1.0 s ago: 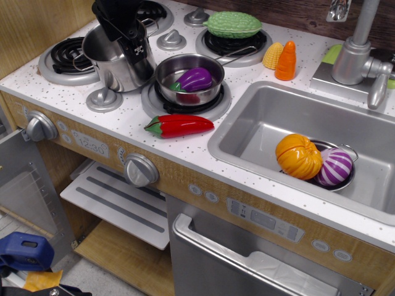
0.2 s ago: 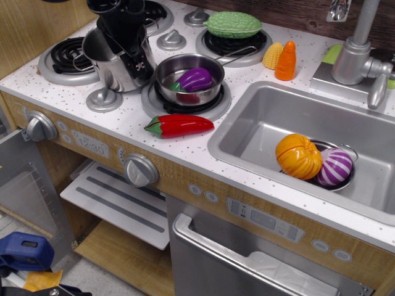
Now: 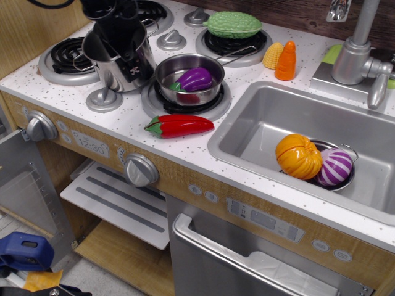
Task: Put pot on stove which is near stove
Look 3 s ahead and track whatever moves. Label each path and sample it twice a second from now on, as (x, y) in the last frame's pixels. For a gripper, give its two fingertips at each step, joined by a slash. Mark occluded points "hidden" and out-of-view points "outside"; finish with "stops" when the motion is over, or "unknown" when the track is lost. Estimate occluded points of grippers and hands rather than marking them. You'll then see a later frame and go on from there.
tall steel pot: (119, 55) (119, 55) (114, 52) (97, 35) (80, 18) (73, 28) (71, 35)
black robot gripper: (136, 78)/(120, 62) (127, 83)/(120, 69) (122, 78)/(120, 73) (103, 60)/(101, 56) (84, 43)/(82, 38) (71, 58)/(70, 52) (66, 62)/(65, 52)

